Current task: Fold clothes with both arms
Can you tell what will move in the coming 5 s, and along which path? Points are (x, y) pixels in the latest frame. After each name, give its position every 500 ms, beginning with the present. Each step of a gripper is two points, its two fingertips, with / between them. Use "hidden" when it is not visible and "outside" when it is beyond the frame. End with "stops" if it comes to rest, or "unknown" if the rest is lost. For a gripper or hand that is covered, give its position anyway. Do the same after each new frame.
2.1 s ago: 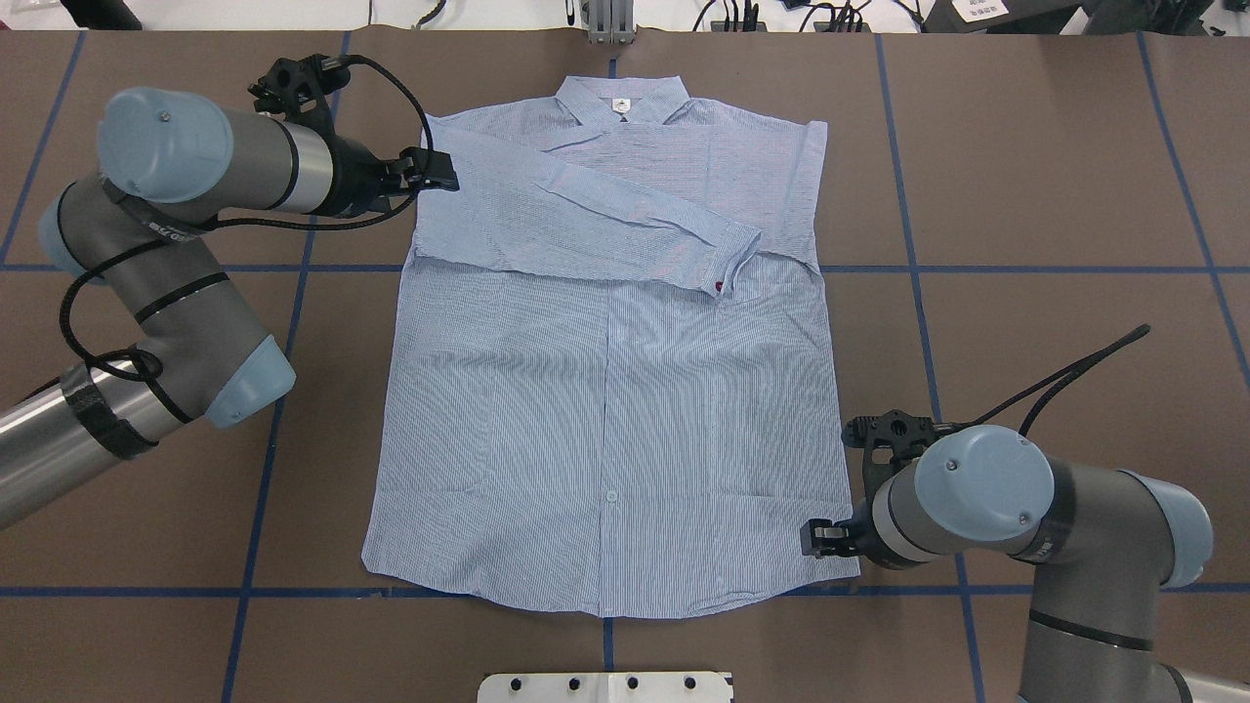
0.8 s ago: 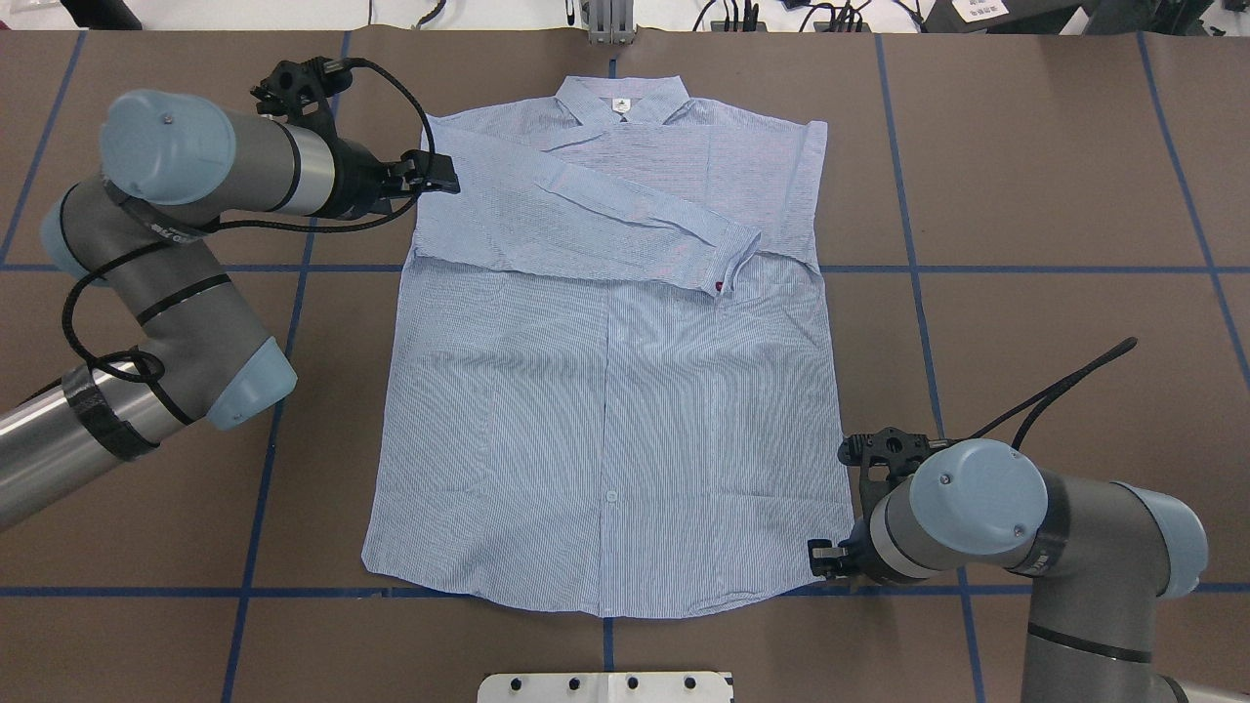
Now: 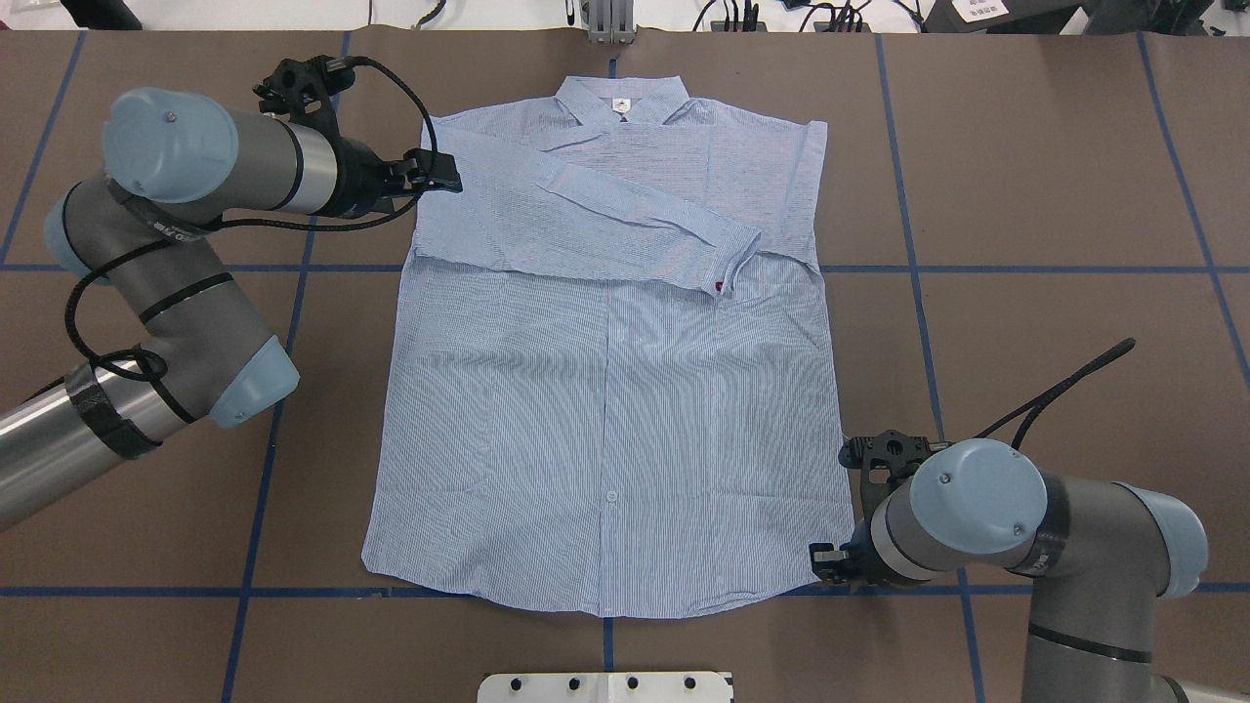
robot's left gripper: (394, 202)/(457, 184) (396, 202)/(458, 184) (395, 205)/(458, 186) (395, 205)/(458, 187) (395, 217)/(458, 199) (372, 336)/(435, 321) (367, 471)/(437, 448) (366, 524)/(434, 503) (353, 536)/(416, 517) (355, 550)/(412, 534) (356, 558)/(403, 545)
robot's right gripper: (841, 571)/(872, 569) (843, 571)/(872, 570) (852, 571)/(867, 570) (852, 570)/(858, 570) (846, 571)/(848, 571) (840, 540)/(842, 540) (831, 533)/(833, 533) stops

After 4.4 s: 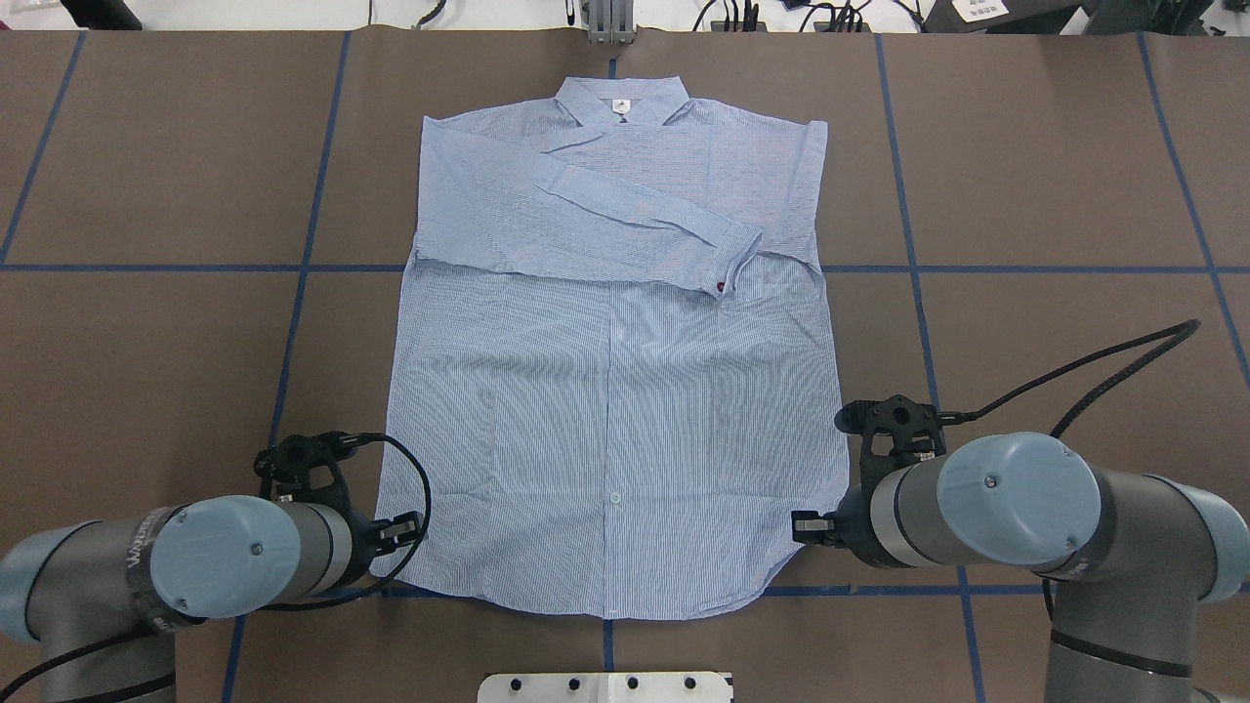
light blue striped shirt: (617, 357) (617, 357) (617, 357) (617, 357) (617, 357) (615, 368) (611, 401) (609, 429) (607, 455) (606, 402) (604, 367)
robot's left gripper: (355, 547)/(411, 531) (357, 557)/(406, 544) (359, 559)/(397, 548) (370, 557)/(392, 551) (386, 551)/(387, 551) (378, 553)/(379, 552) (351, 582)/(353, 582) (334, 650)/(335, 649) (339, 676)/(341, 675) (357, 543)/(359, 543) (340, 445)/(341, 445)
robot's right gripper: (825, 533)/(826, 533) (823, 534)/(825, 534) (823, 534)/(825, 534) (824, 532)/(826, 532) (822, 530)/(824, 530) (826, 549)/(827, 549) (847, 560)/(849, 560) (869, 592)/(872, 593) (884, 598)/(886, 599) (877, 487)/(879, 487) (875, 404)/(877, 405)

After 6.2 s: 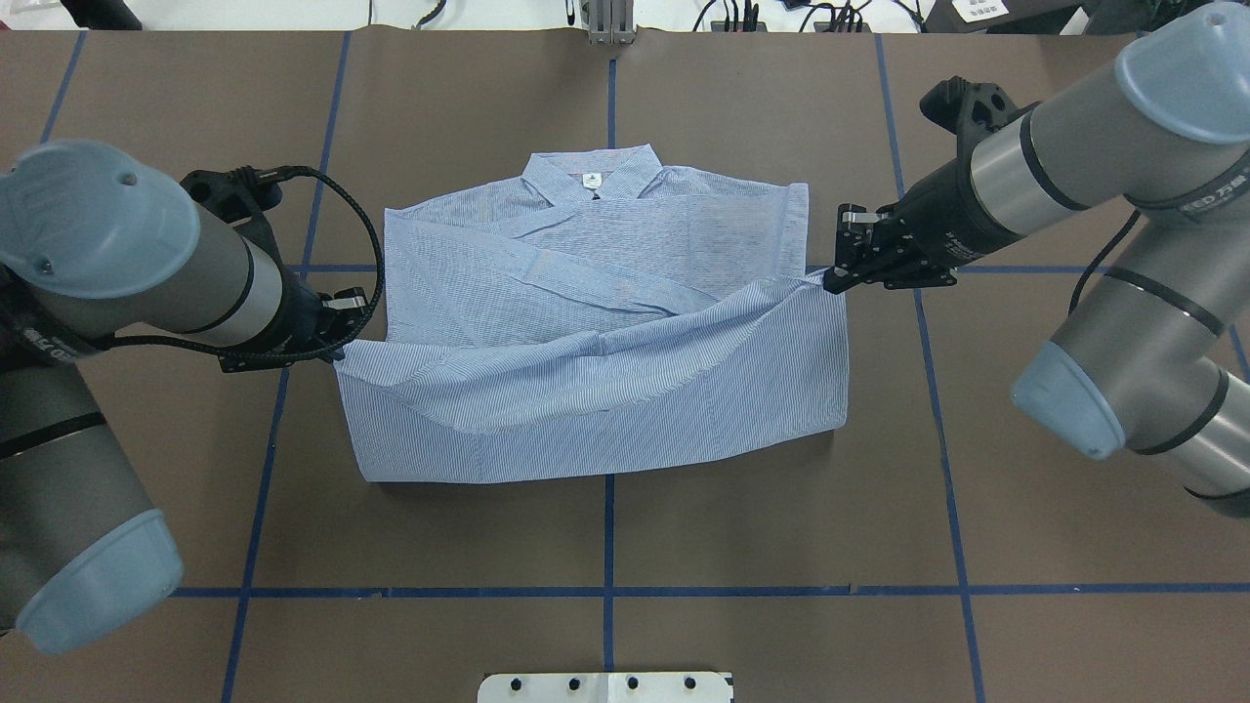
light blue striped shirt: (598, 322) (596, 313) (594, 304) (595, 299) (597, 294) (596, 290) stops
robot's left gripper: (335, 350)/(336, 349) (334, 283)/(335, 282) (354, 237)/(355, 236) (357, 215)/(358, 214) (377, 201)/(378, 201) (372, 191)/(374, 190) (367, 190)/(369, 190) (366, 190)/(367, 190) (348, 194)/(387, 181) (328, 185)/(394, 163) (325, 175)/(394, 150)
robot's right gripper: (824, 282)/(825, 283) (819, 223)/(821, 223) (796, 192)/(798, 193) (786, 170)/(787, 170) (780, 158)/(781, 158) (783, 155)/(784, 156) (790, 163)/(791, 163) (792, 165)/(794, 166) (780, 155)/(802, 162) (764, 141)/(825, 159) (788, 206)/(853, 224)

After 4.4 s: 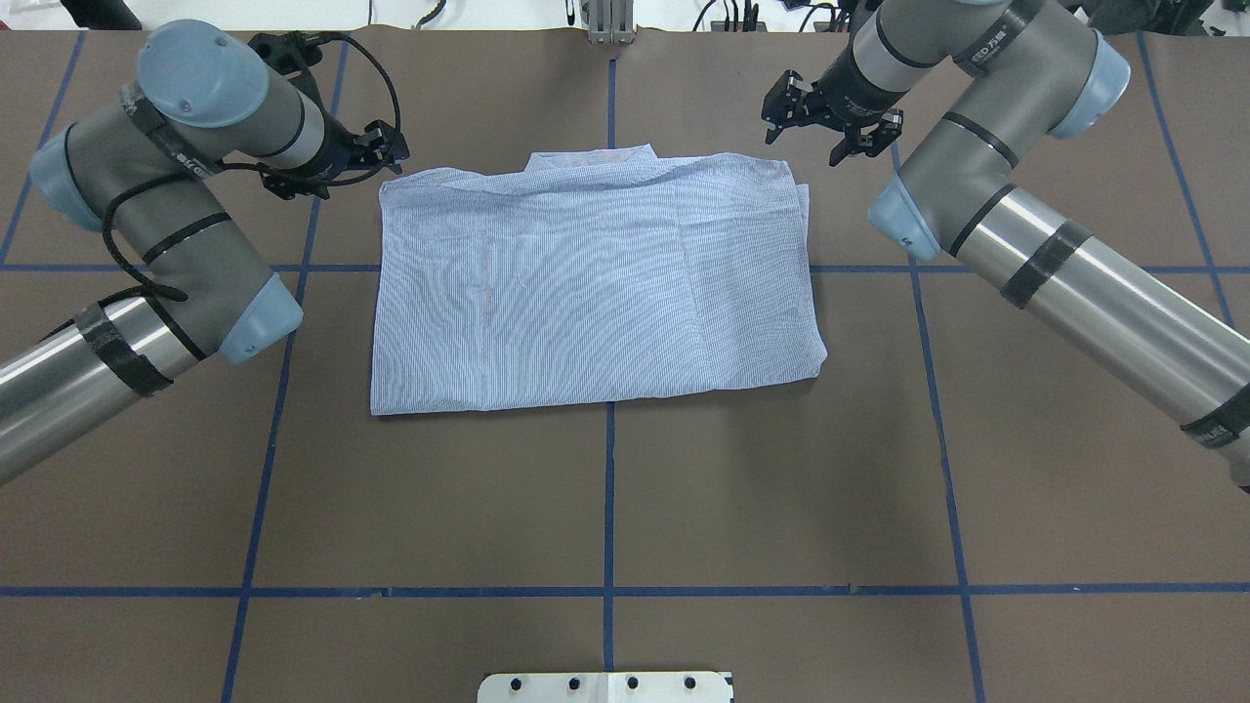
light blue striped shirt: (596, 283) (596, 283) (596, 283) (596, 283) (596, 283) (596, 283) (611, 289) (688, 341) (777, 424) (820, 509) (819, 526)
robot's left gripper: (328, 189)/(395, 167) (326, 175)/(394, 151) (322, 172)/(393, 146) (319, 170)/(392, 143) (320, 171)/(393, 143) (319, 169)/(392, 141) (318, 168)/(393, 140) (316, 167)/(392, 138) (323, 171)/(398, 138) (337, 181)/(412, 148) (345, 189)/(419, 156)
robot's right gripper: (766, 142)/(821, 159) (781, 188)/(846, 206) (801, 278)/(866, 292) (788, 325)/(852, 335) (784, 345)/(842, 352) (795, 364)/(813, 365) (822, 344)/(823, 344) (923, 405)/(924, 406) (997, 561)/(998, 561) outside outside

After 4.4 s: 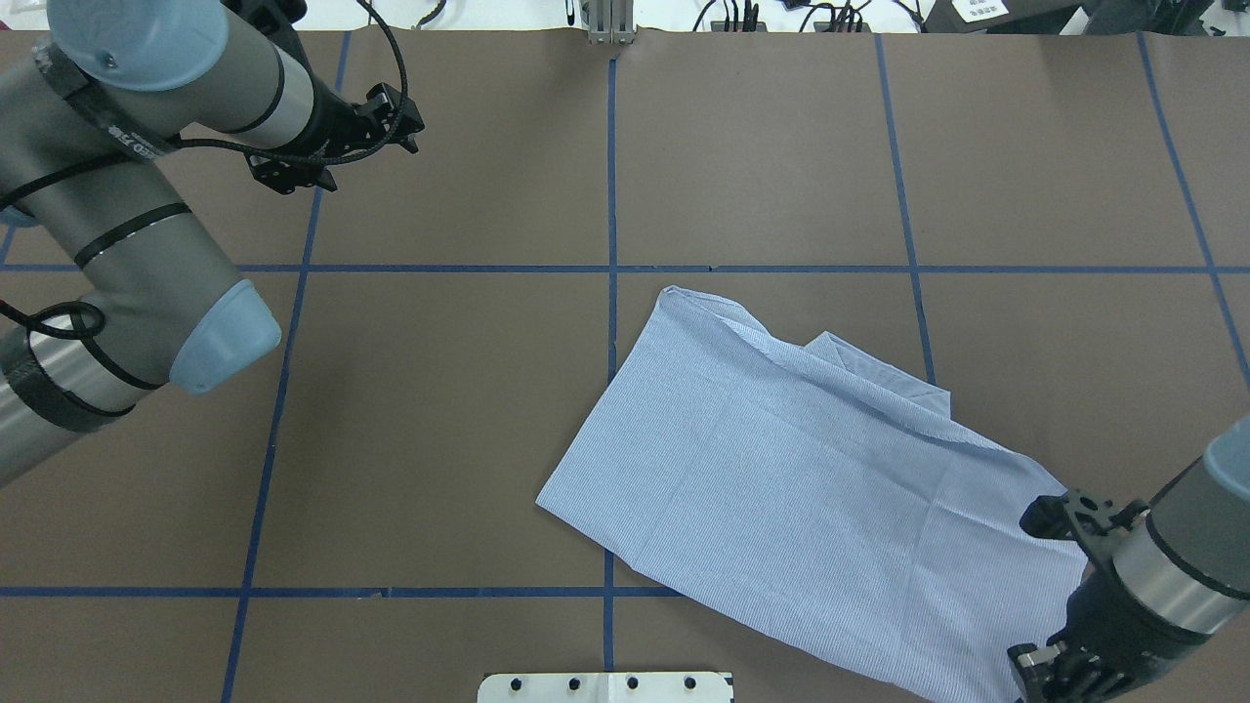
light blue striped shirt: (820, 506) (819, 522) (819, 539) stops
robot's left gripper: (335, 179)/(409, 145) (342, 186)/(417, 153) (375, 223)/(450, 194) (444, 315)/(519, 288) (497, 430)/(570, 400) (514, 486)/(580, 459) (526, 488)/(583, 465) (532, 487)/(583, 467) (537, 486)/(582, 468) stops
robot's right gripper: outside outside outside (840, 426)/(911, 453) (848, 270)/(915, 299) (881, 237)/(948, 242) (889, 233)/(955, 235) stops

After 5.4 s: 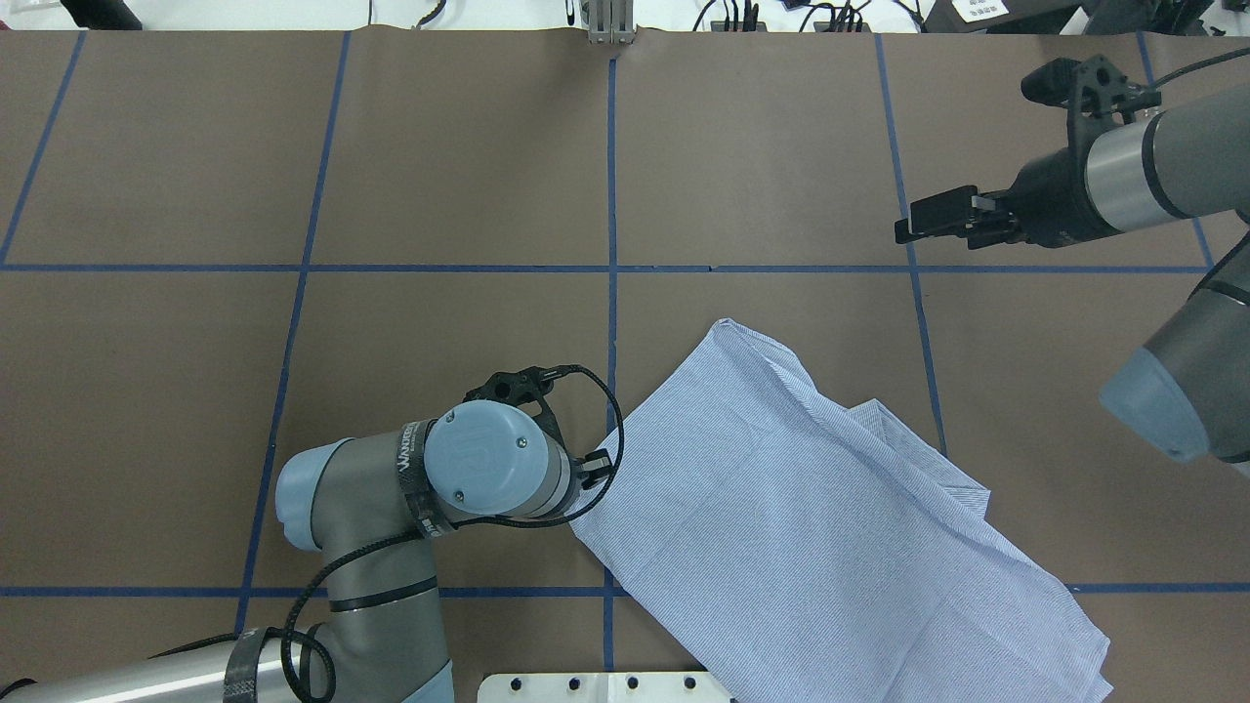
light blue striped shirt: (818, 547) (818, 544) (782, 514) (723, 467) (690, 429) (668, 394) (646, 359) stops
robot's left gripper: (559, 493)/(576, 486) (569, 490)/(570, 490) (536, 410)/(537, 409) (505, 303)/(506, 302) (512, 219)/(513, 219) (537, 161)/(538, 161) (533, 136)/(533, 135) (512, 137)/(549, 116) (501, 154)/(560, 120) (516, 146)/(583, 107) (515, 151)/(589, 109)
robot's right gripper: (893, 234)/(960, 236) (895, 235)/(962, 238) (898, 237)/(964, 239) (898, 236)/(964, 239) (897, 235)/(964, 239) (897, 234)/(964, 238) (899, 235)/(965, 239) (868, 244)/(935, 246) (775, 279)/(847, 273) (750, 319)/(818, 310) (724, 341)/(790, 329)

